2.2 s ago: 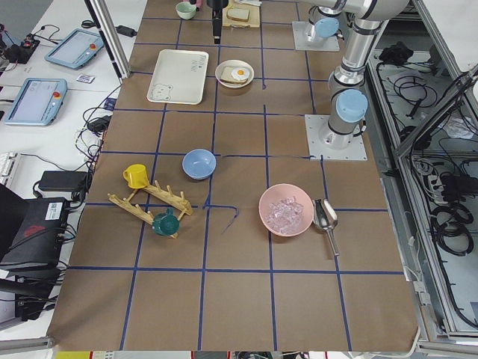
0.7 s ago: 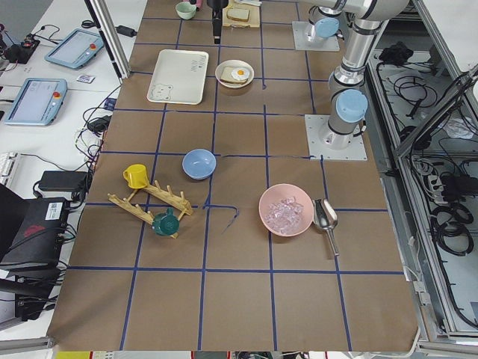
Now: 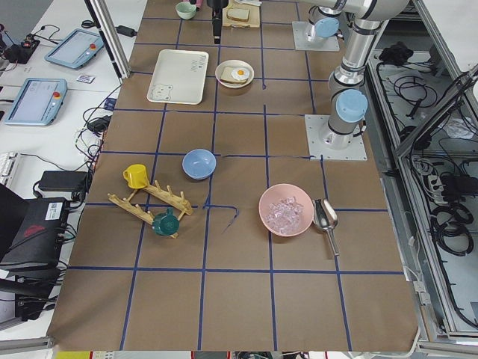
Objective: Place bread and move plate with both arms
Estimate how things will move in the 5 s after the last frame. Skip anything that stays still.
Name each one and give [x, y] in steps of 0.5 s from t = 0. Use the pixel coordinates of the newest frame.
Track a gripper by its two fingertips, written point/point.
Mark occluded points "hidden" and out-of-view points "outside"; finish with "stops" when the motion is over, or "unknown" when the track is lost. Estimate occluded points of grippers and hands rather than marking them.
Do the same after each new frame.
robot's right gripper: outside outside outside outside outside [220, 3]/outside [223, 10]/[228, 2] [227, 15]/[231, 8] [228, 17]/[232, 10] [229, 17]/[232, 12] [230, 15]/[231, 14]

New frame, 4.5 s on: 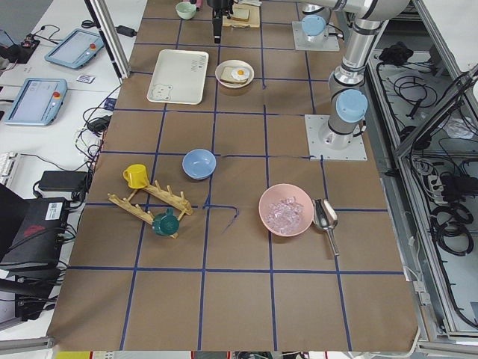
plain bread slice: [238, 14] [238, 14] [238, 14] [236, 12] [234, 11] [232, 24] [233, 40] [237, 54] [240, 63] [241, 64] [237, 67]
robot's right gripper: [229, 17]/[232, 12] [230, 15]/[231, 14] [231, 11]/[232, 10] [229, 2]/[230, 1] outside [223, 17]/[223, 16] [223, 29]/[223, 29] [226, 48]/[227, 48] [232, 55]/[233, 55] [232, 58]/[233, 57] [224, 62]/[225, 61]

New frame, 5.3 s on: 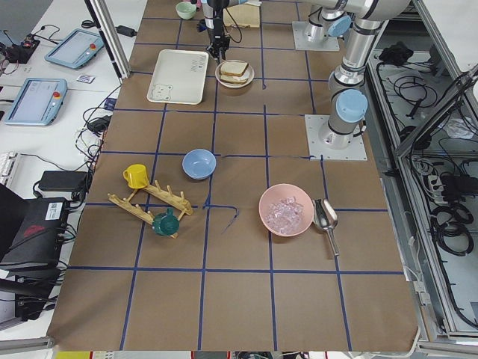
plain bread slice: [234, 68] [234, 68] [234, 68] [234, 68] [234, 68] [234, 68] [234, 68] [234, 68] [233, 68] [219, 64] [206, 60]
round cream plate: [235, 73] [235, 73] [235, 73] [235, 73] [235, 73] [235, 73] [235, 73] [235, 73] [233, 73] [220, 69] [207, 64]
bread slice with fried egg: [235, 75] [235, 75] [235, 75] [235, 75] [235, 75] [235, 75] [235, 75] [235, 75] [233, 74] [220, 70] [207, 66]
robot's left gripper: [218, 44]/[218, 29] [218, 44]/[218, 29] [218, 44]/[218, 29] [222, 49]/[221, 34] [226, 69]/[222, 54] [236, 84]/[231, 70] [241, 88]/[237, 76] [242, 91]/[238, 80] [241, 88]/[240, 86] [236, 82]/[236, 81] [219, 70]/[219, 69]
robot's right gripper: [219, 62]/[224, 59] [212, 47]/[223, 37] [218, 29]/[221, 17] [223, 4]/outside outside outside stops

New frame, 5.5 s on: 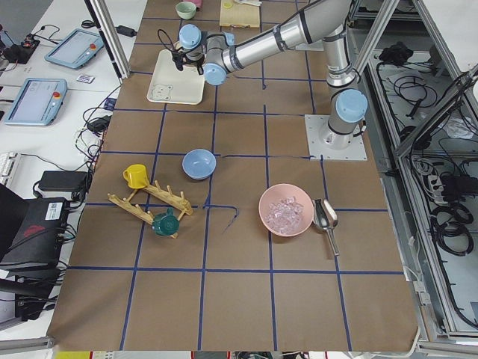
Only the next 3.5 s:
plain bread slice: [194, 56] [185, 62] [177, 68] stops
round cream plate: [196, 61] [187, 66] [178, 72] stops
bread slice with fried egg: [196, 62] [187, 68] [178, 73] stops
robot's left gripper: [200, 68]/[199, 67] [190, 76]/[190, 75] [190, 85]/[190, 84] [189, 81]/[187, 75] [200, 66]/[192, 50] [220, 50]/[212, 33] [241, 47]/[236, 30] [239, 52]/[239, 37]

